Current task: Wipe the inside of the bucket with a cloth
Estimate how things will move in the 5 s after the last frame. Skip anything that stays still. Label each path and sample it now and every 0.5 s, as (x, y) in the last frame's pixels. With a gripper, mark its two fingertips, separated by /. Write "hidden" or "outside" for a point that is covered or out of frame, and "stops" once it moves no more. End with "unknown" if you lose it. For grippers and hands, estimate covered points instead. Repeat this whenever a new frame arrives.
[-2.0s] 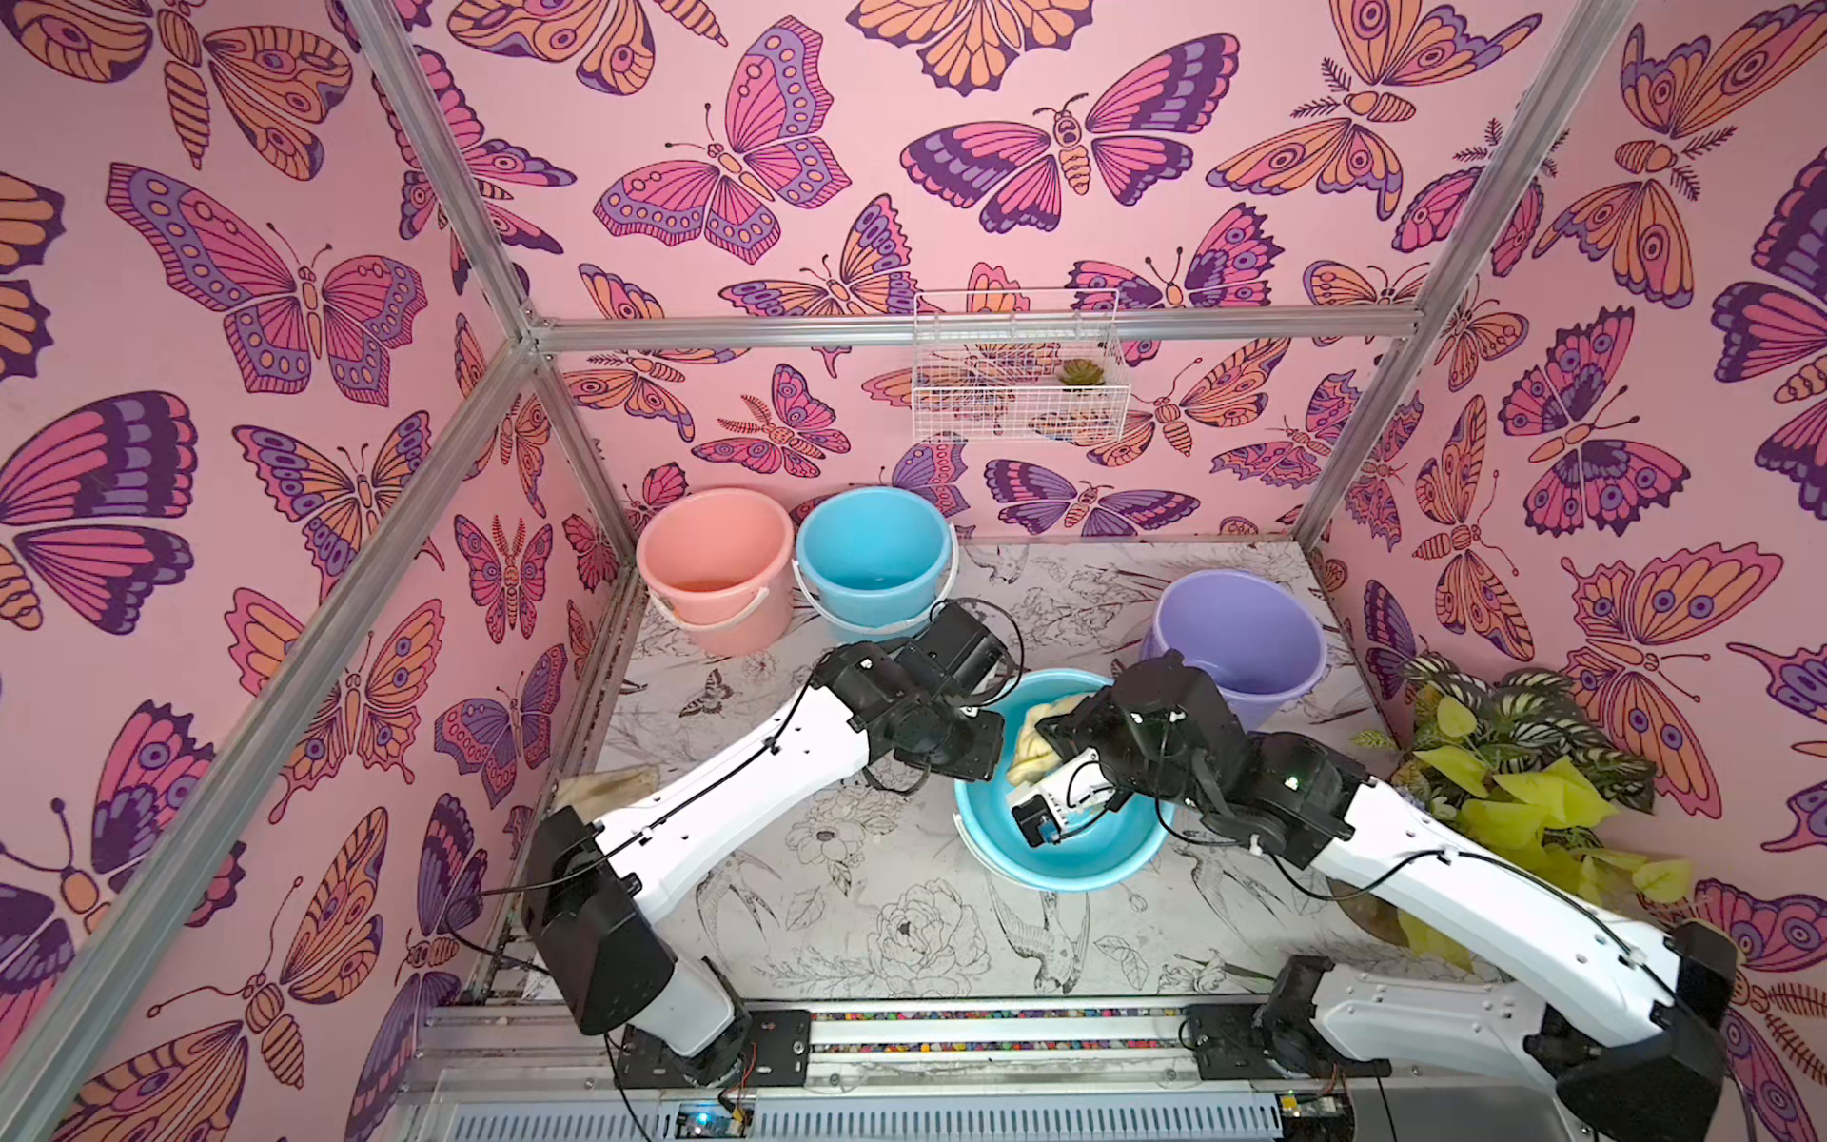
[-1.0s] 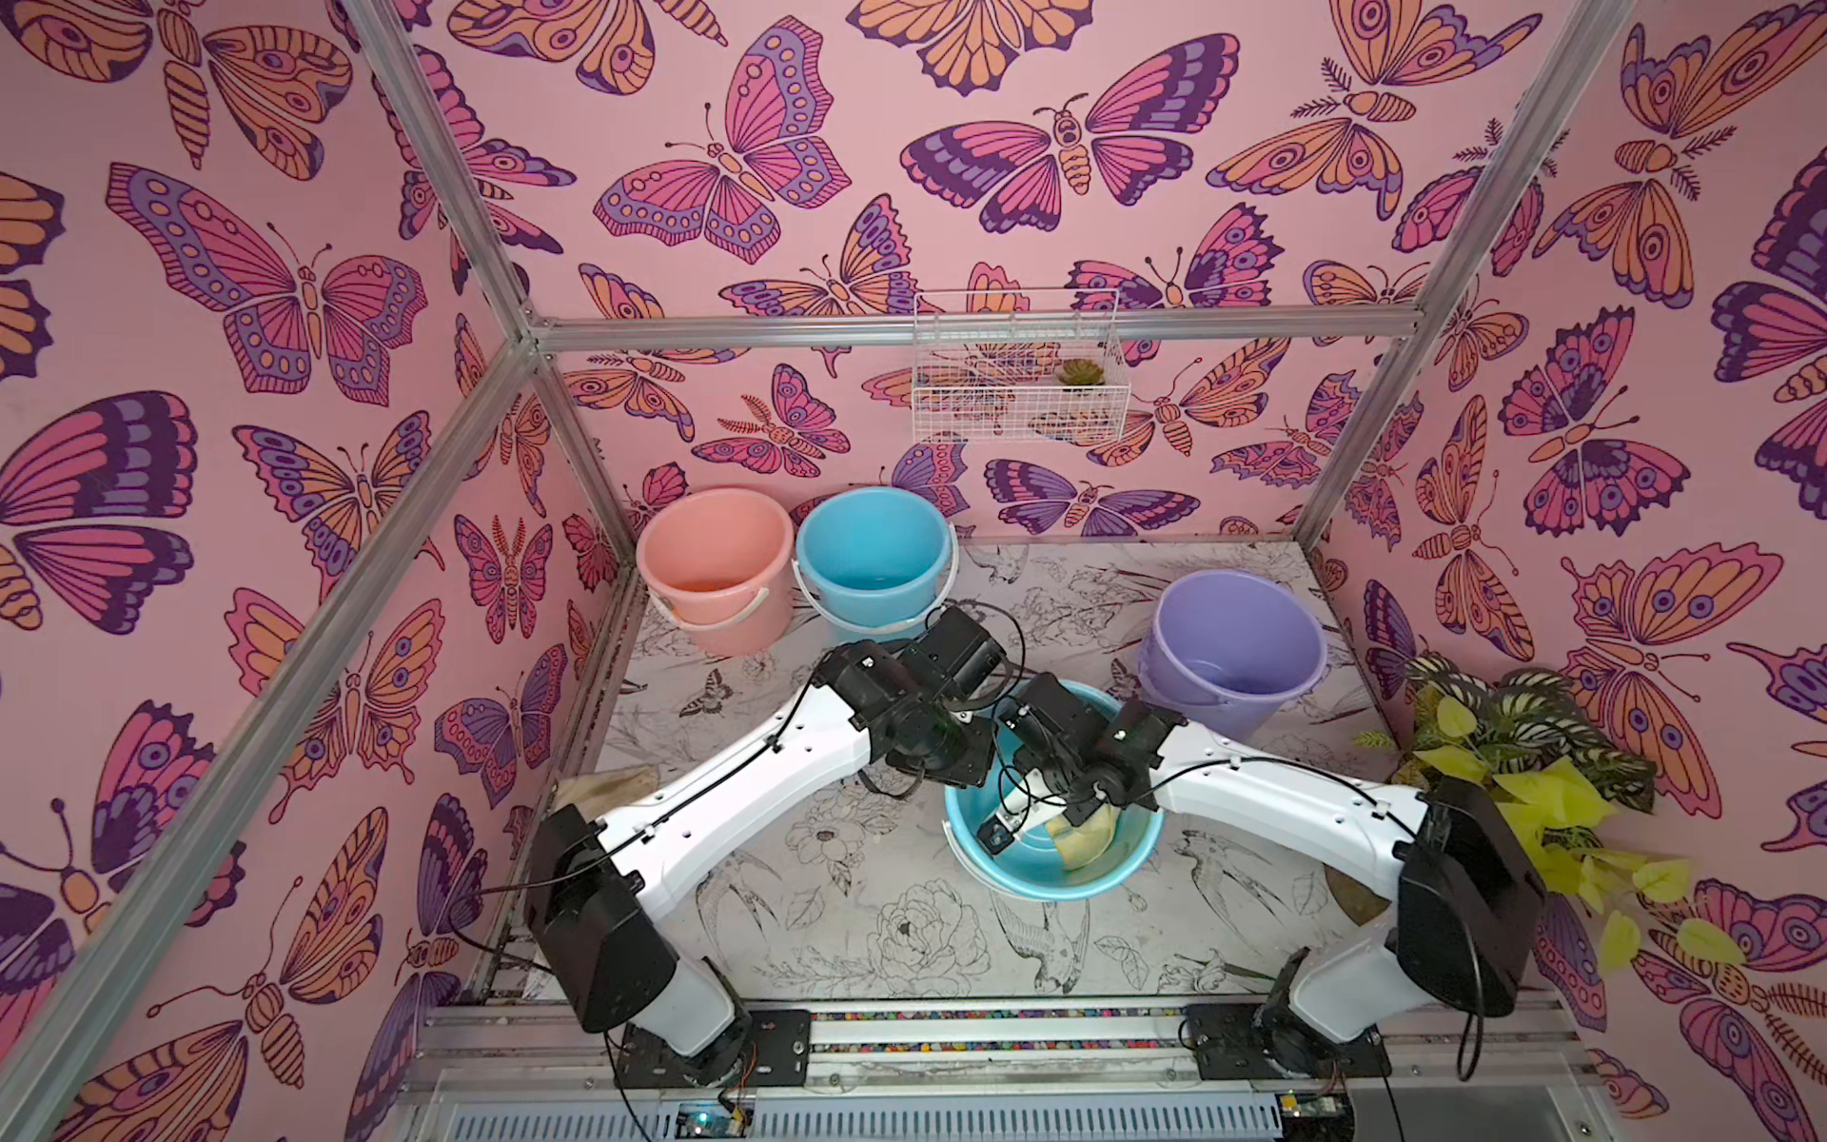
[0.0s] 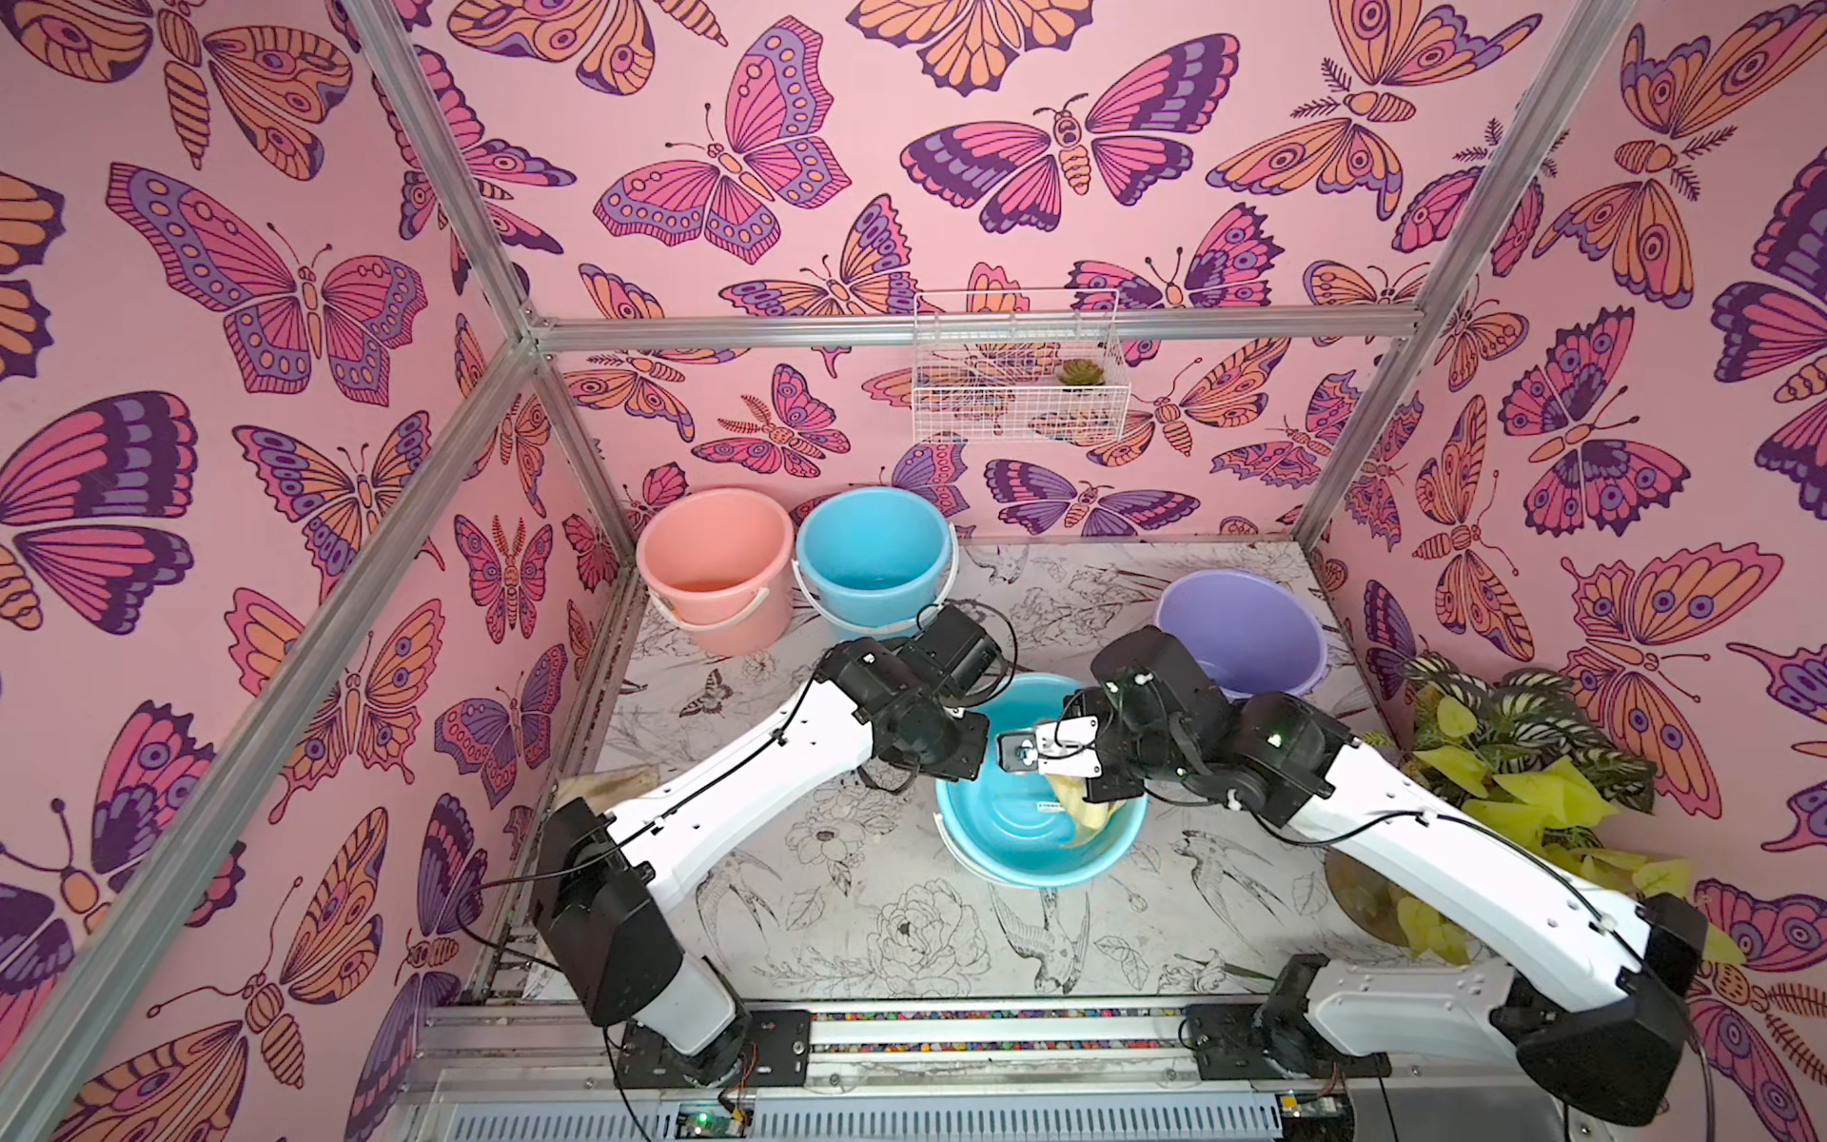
yellow cloth: (1076, 797) (1059, 809) (1039, 820) (1008, 822) (988, 816) (1010, 800) (1004, 798) (989, 800) (979, 797) (992, 768) (1005, 739)
robot's right gripper: (1046, 743)/(1046, 737) (1048, 770)/(1050, 765) (1052, 821)/(1056, 817) (1020, 834)/(1023, 831) (1006, 827)/(1010, 825) (1013, 782)/(1018, 781) (983, 817)/(988, 817) (947, 801)/(951, 802) (950, 798)/(954, 800) (967, 774)/(971, 773) (993, 734)/(995, 728)

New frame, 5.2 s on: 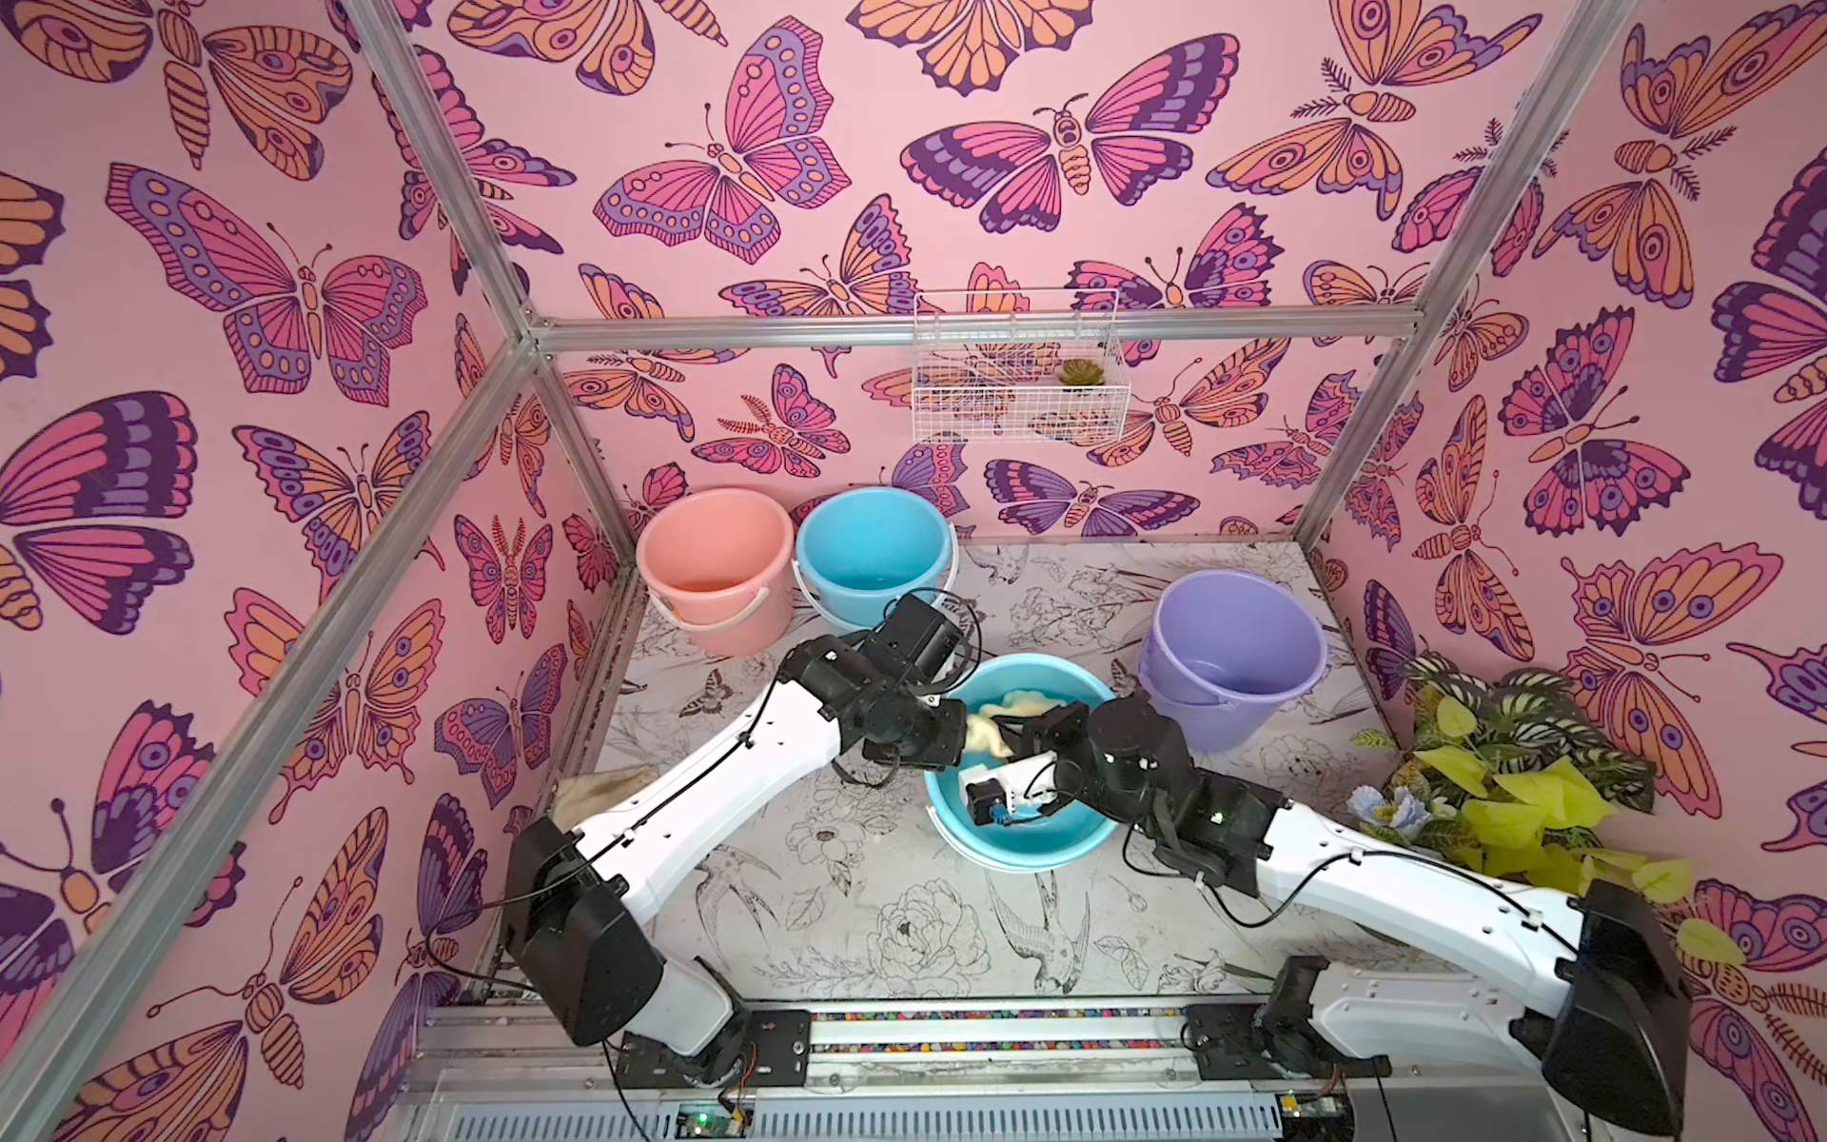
yellow cloth: (1011, 728) (1002, 746) (992, 764) (998, 775) (1019, 749) (1032, 727) (1036, 767) (1036, 803) (1028, 776) (977, 744) (1011, 716)
robot's right gripper: (993, 726)/(993, 721) (978, 698)/(977, 694) (979, 724)/(977, 720) (989, 749)/(986, 744) (1008, 717)/(1006, 712) (1043, 694)/(1041, 689) (1024, 719)/(1022, 715) (1007, 750)/(1005, 746) (1004, 740)/(1002, 735) (958, 729)/(955, 726) (995, 684)/(992, 680)

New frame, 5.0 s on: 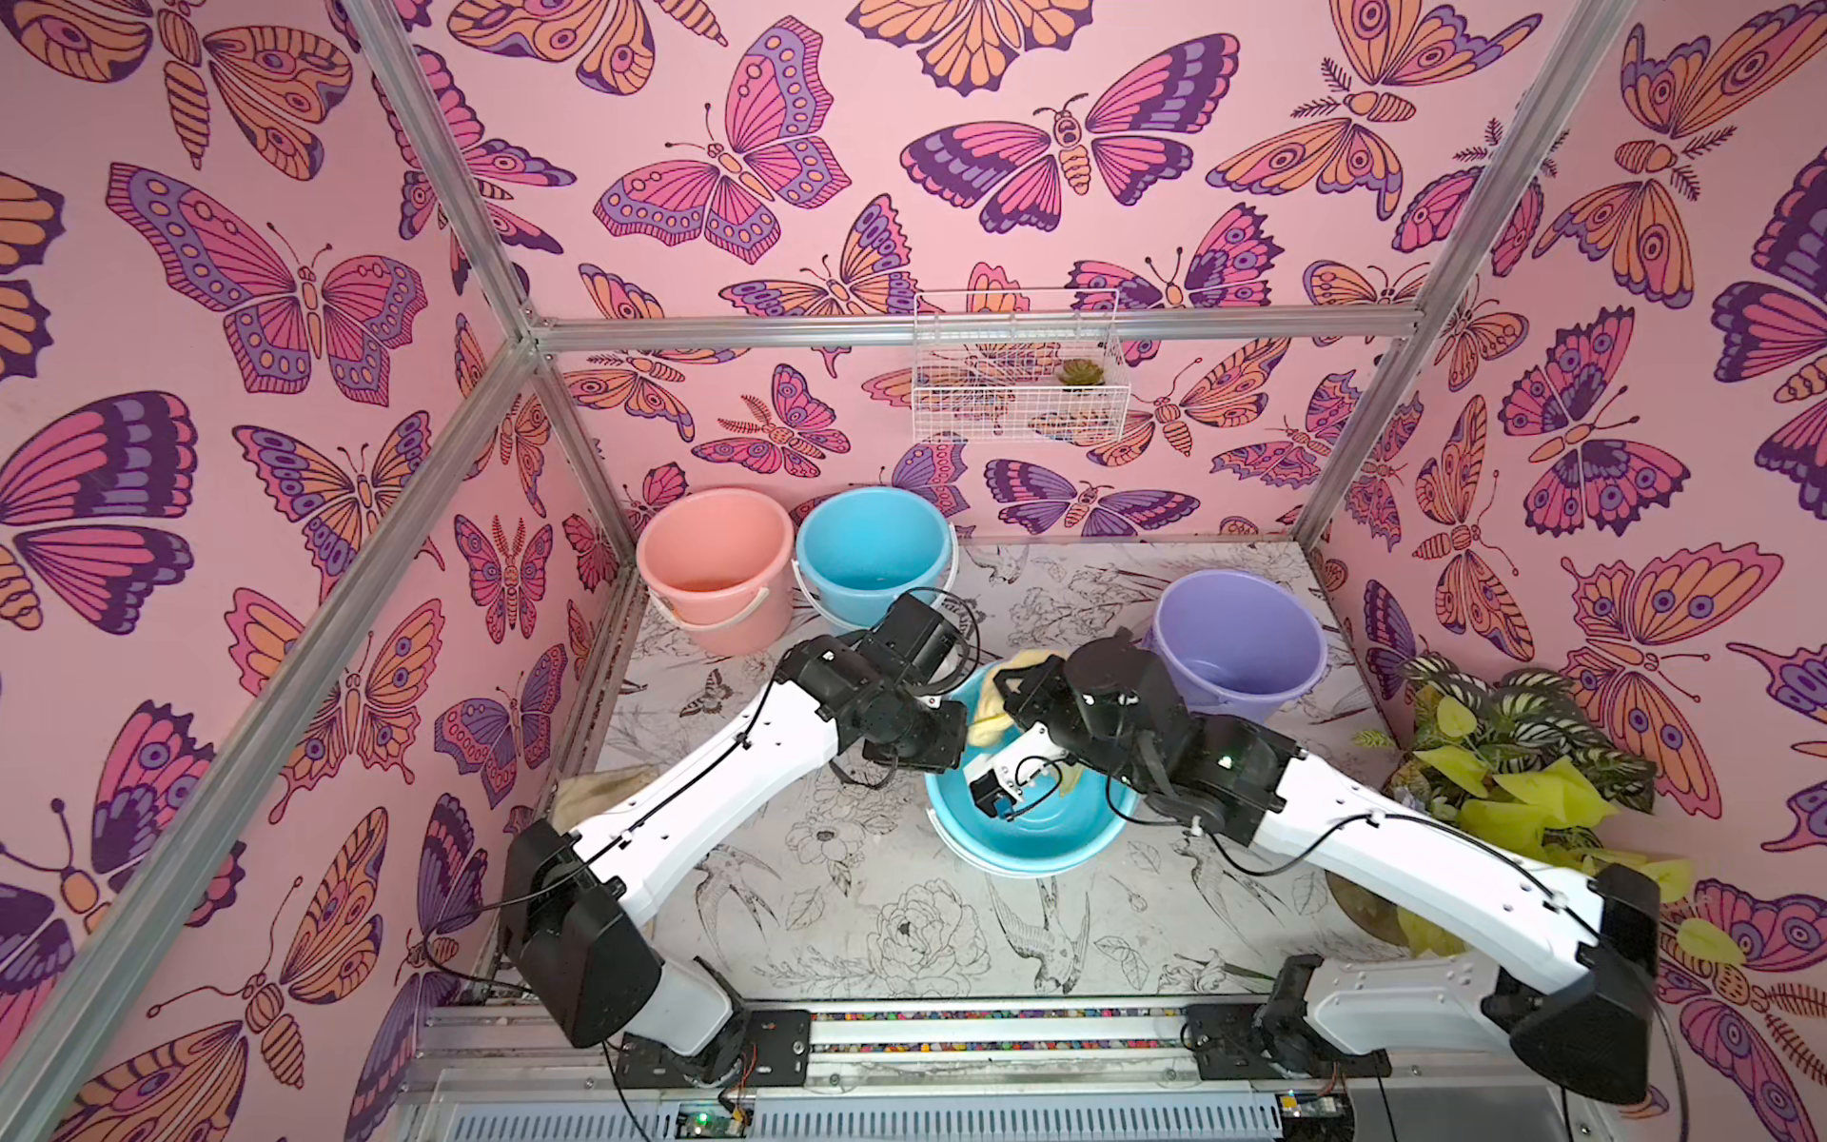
yellow cloth: (1013, 714) (1047, 780) (1025, 826) (955, 824) (948, 794) (972, 765) (988, 734) (1035, 732) (1056, 792) (1037, 836) (971, 824)
robot's right gripper: (1002, 680)/(999, 677) (1077, 738)/(1073, 734) (1051, 844)/(1048, 839) (947, 837)/(945, 832) (953, 782)/(951, 778) (968, 732)/(966, 728) (972, 702)/(969, 698) (1041, 696)/(1038, 692) (1086, 767)/(1083, 762) (1068, 835)/(1065, 829) (988, 848)/(985, 843)

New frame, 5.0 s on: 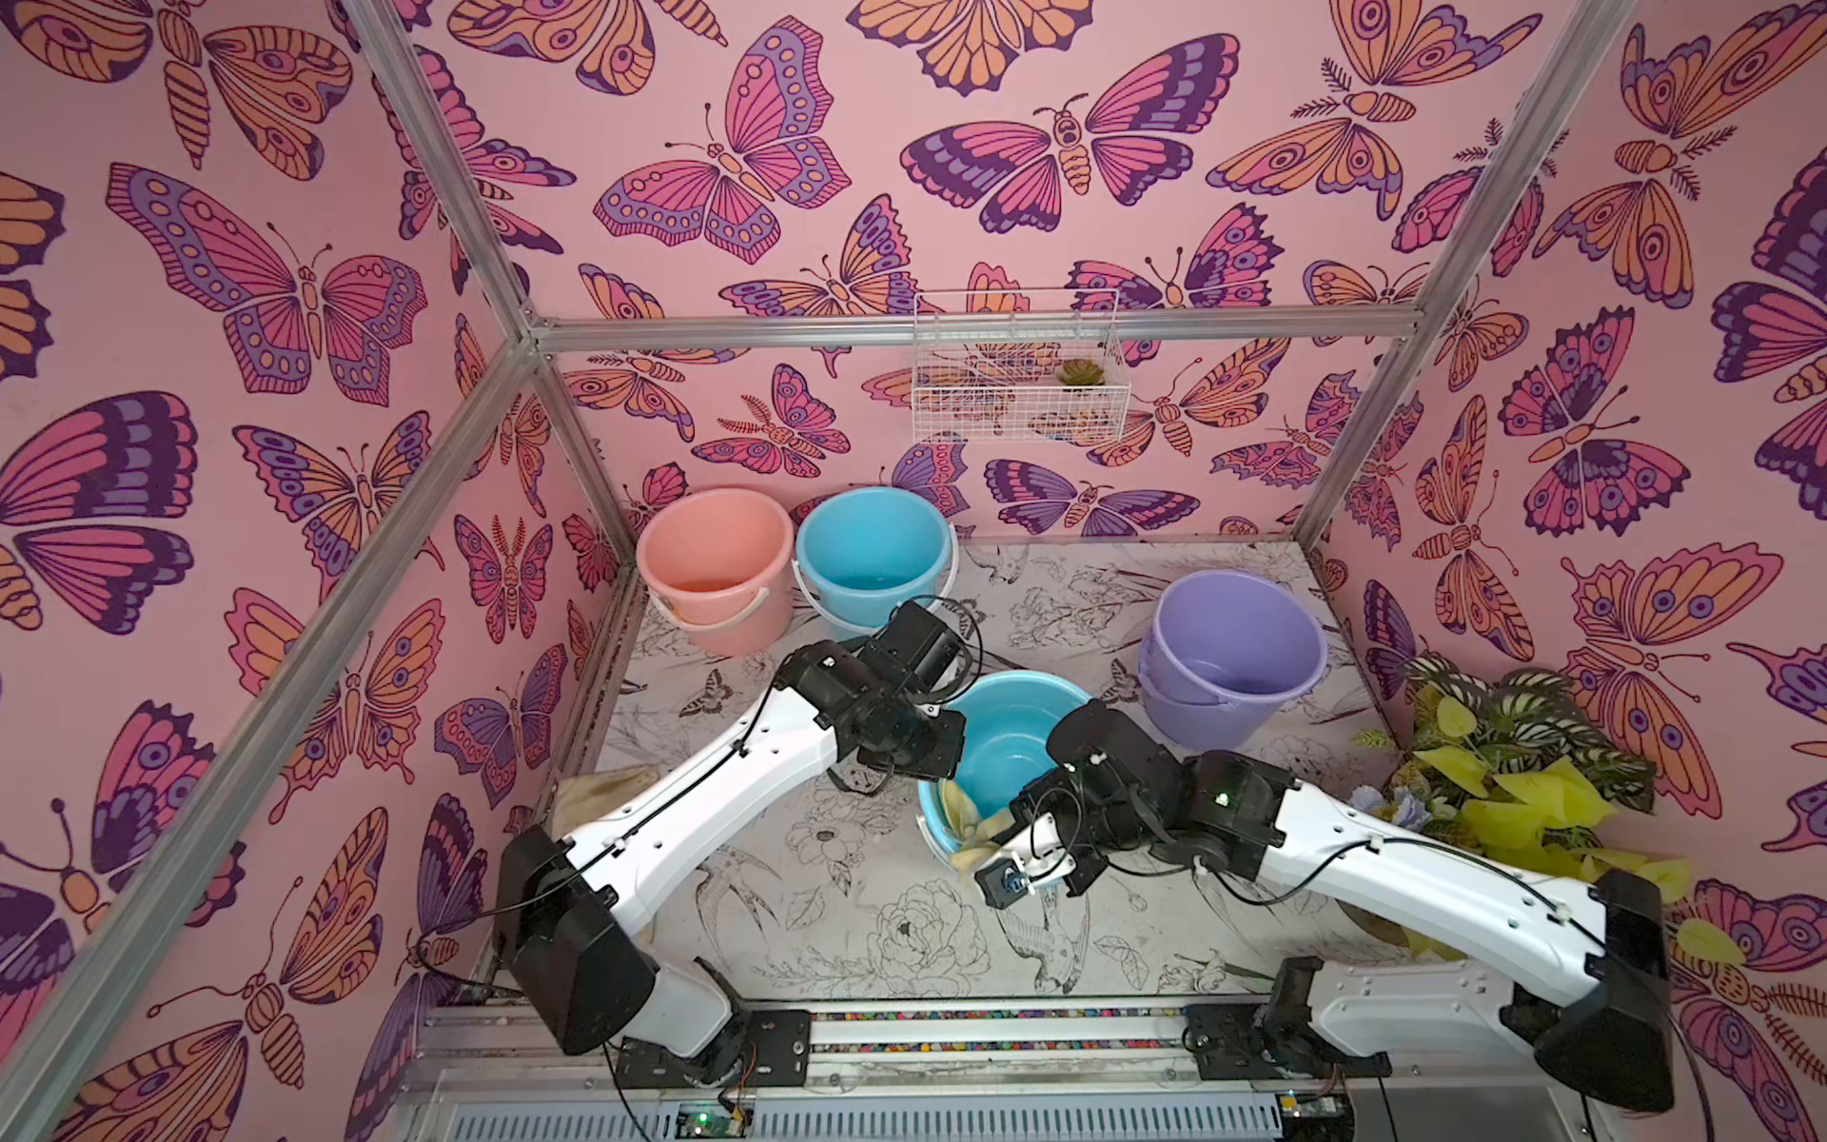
blue plastic bucket: (1022, 779) (1031, 771) (1039, 757) (1039, 759) (1039, 762) (1039, 712) (1040, 621) (1048, 598) (1053, 577) (1049, 567) (1045, 557)
yellow cloth: (971, 828) (971, 762) (1008, 697) (1079, 771) (1051, 828) (996, 749) (1086, 627) (1134, 621) (1179, 618) (1205, 623) (1233, 628)
robot's left gripper: (941, 762)/(949, 763) (944, 759)/(952, 760) (950, 747)/(958, 748) (955, 747)/(963, 748) (956, 749)/(963, 750) (955, 716)/(962, 716) (973, 628)/(979, 627) (980, 608)/(986, 606) (989, 602)/(996, 598) (990, 589)/(1006, 580) (989, 565)/(1010, 552)
robot's right gripper: (995, 852)/(992, 846) (957, 755)/(955, 750) (1007, 683)/(1004, 678) (1079, 720)/(1076, 715) (1058, 818)/(1056, 812) (974, 739)/(975, 733) (1127, 584)/(1134, 581) (1180, 575)/(1187, 573) (1198, 581)/(1205, 579) (1220, 587)/(1227, 584) (1255, 595)/(1263, 592)

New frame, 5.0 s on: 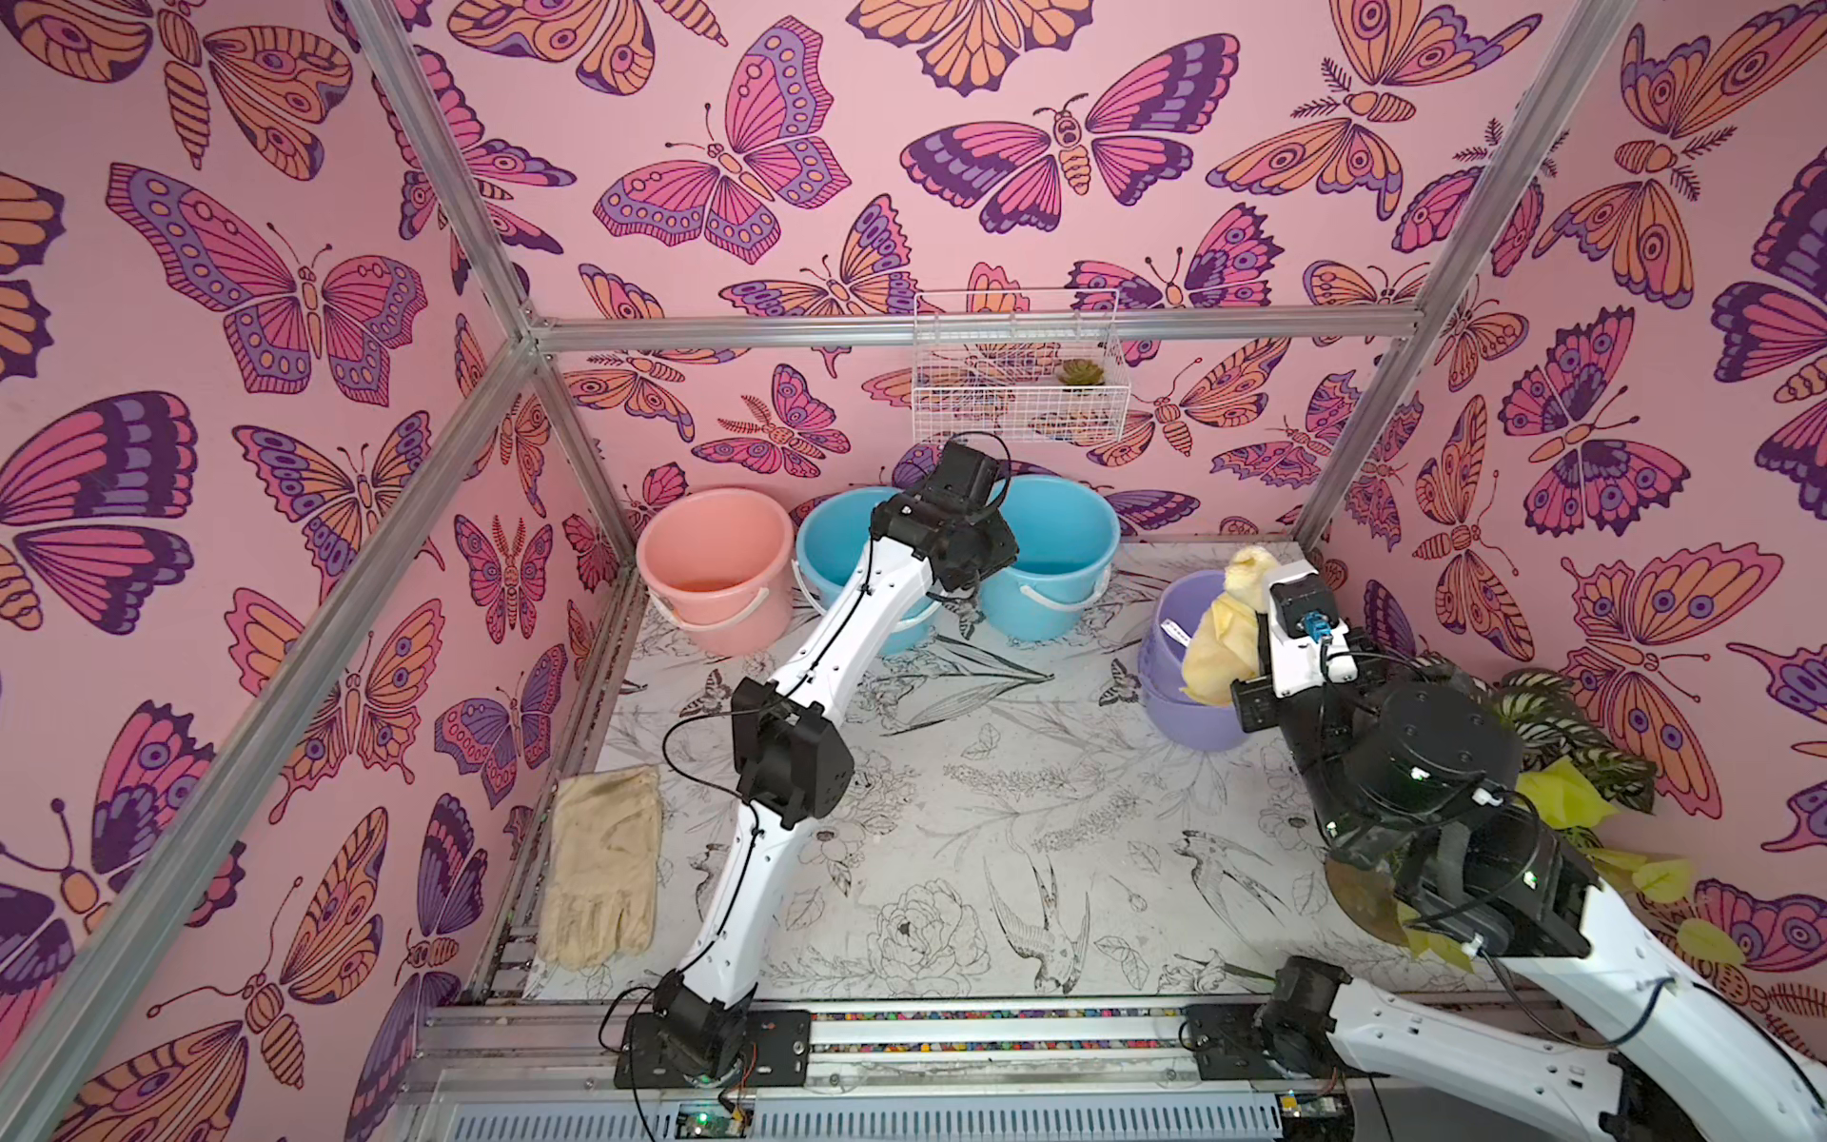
purple plastic bucket: (1230, 657) (1230, 657) (1230, 657) (1230, 657) (1231, 675) (1161, 691) (1111, 718) (1029, 781) (988, 813) stops
yellow cloth: (1230, 628) (1268, 620) (1308, 620) (1310, 624) (1302, 627) (1267, 619) (1244, 616) (1229, 601) (1208, 593) (1175, 593) (1125, 610)
robot's left gripper: (989, 567)/(1009, 554) (1042, 581)/(1065, 567) (1122, 644)/(1161, 624) (1160, 667)/(1186, 653) (1163, 672)/(1168, 670) (1080, 672)/(1085, 669) (1035, 689)/(1040, 686) (941, 745)/(947, 743) (882, 801)/(905, 797) (889, 823)/(903, 823) (894, 805)/(900, 805)
robot's right gripper: (1254, 594)/(1262, 592) (1295, 586)/(1303, 584) (1342, 583)/(1351, 581) (1342, 588)/(1350, 587) (1334, 591)/(1343, 590) (1293, 583)/(1302, 581) (1277, 576)/(1285, 574) (1268, 558)/(1276, 556) (1241, 555)/(1249, 552) (1206, 555)/(1214, 553) (1150, 568)/(1157, 565)

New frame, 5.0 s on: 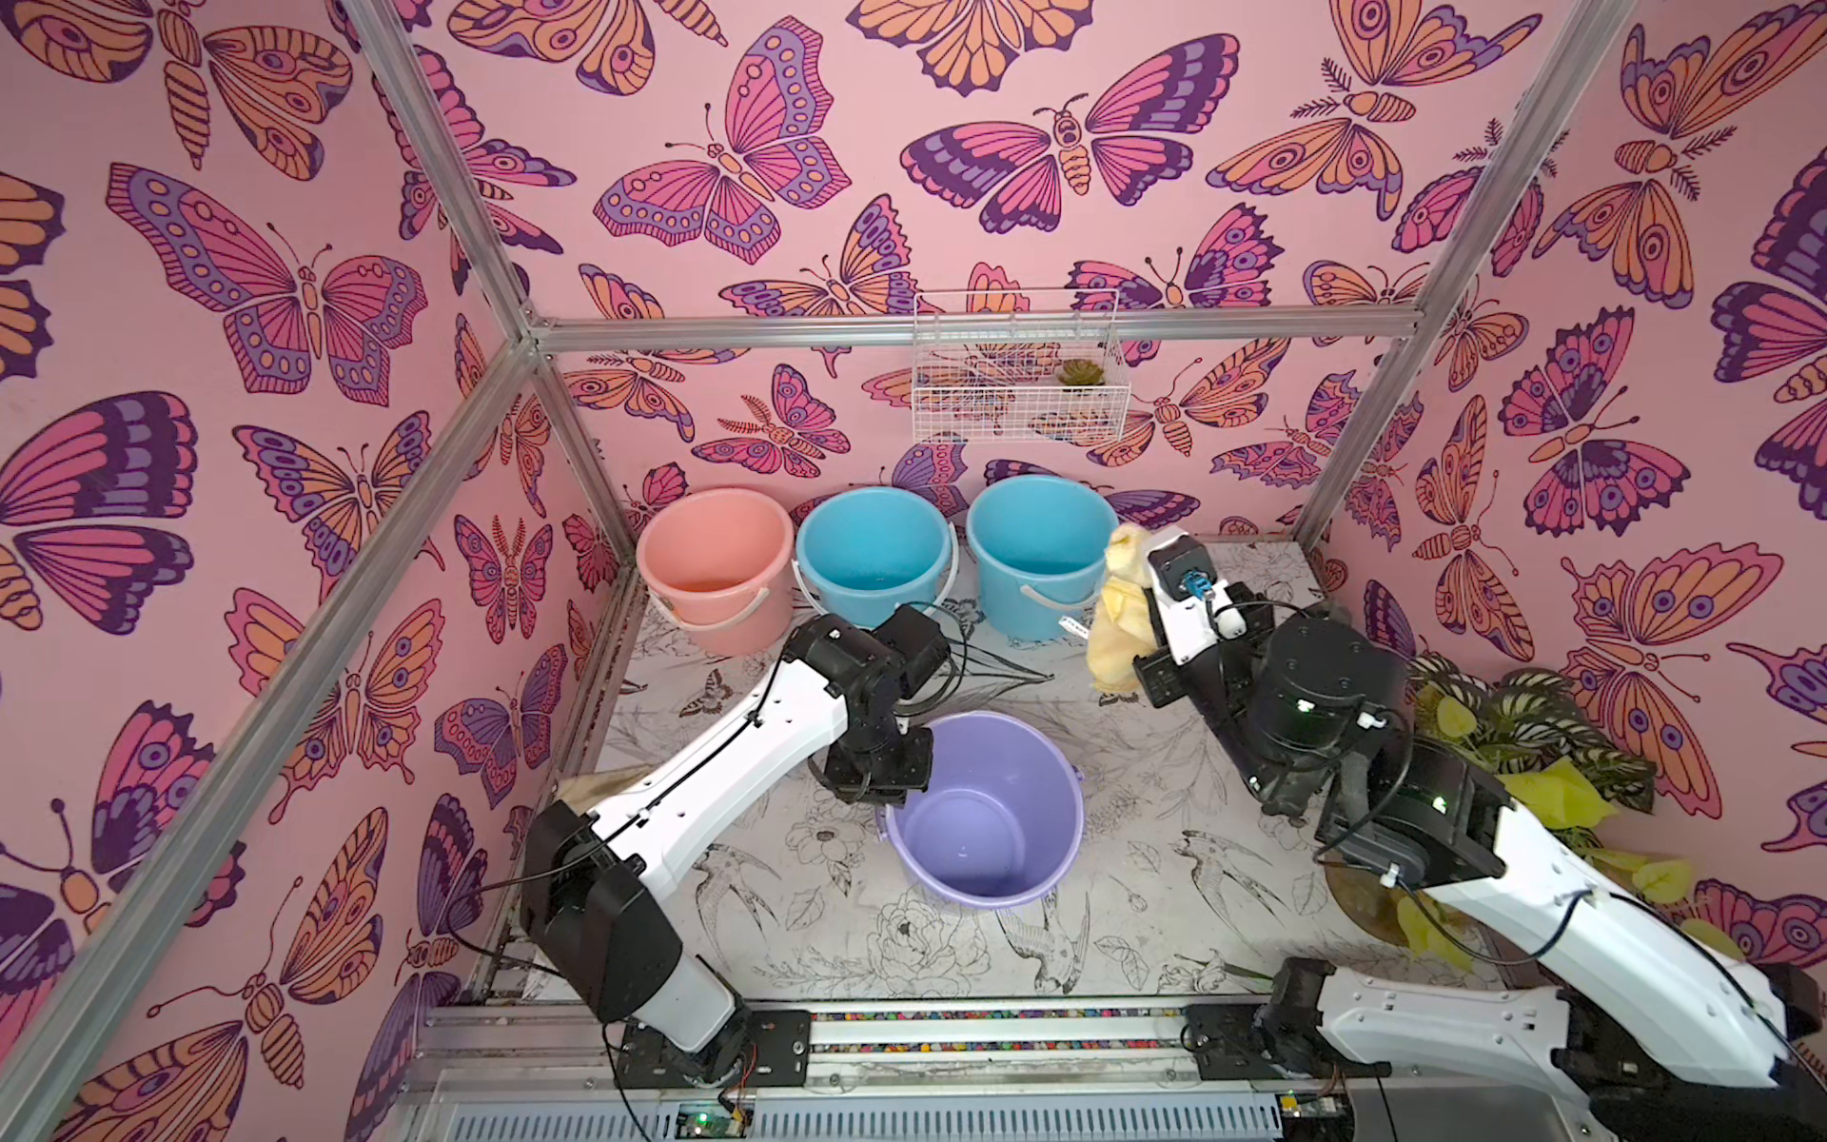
yellow cloth: (1122, 611) (1076, 656) (1051, 706) (1008, 779) (991, 825) (983, 824) (988, 805) (1005, 842) (973, 848) (968, 819) (1028, 842)
robot's left gripper: (894, 803)/(900, 804) (894, 777)/(901, 777) (895, 762)/(902, 763) (901, 769)/(907, 769) (908, 782)/(914, 783) (906, 790)/(912, 791) (907, 777)/(913, 777) (916, 786)/(922, 787) (909, 794)/(915, 795) (904, 790)/(910, 791) (922, 791)/(928, 791)
robot's right gripper: (1141, 572)/(1148, 568) (1098, 605)/(1104, 601) (1040, 658)/(1044, 653) (990, 738)/(993, 733) (976, 802)/(975, 796) (952, 796)/(951, 791) (973, 750)/(971, 745) (1006, 824)/(1003, 819) (950, 828)/(949, 823) (957, 765)/(956, 760) (1012, 784)/(1010, 779)

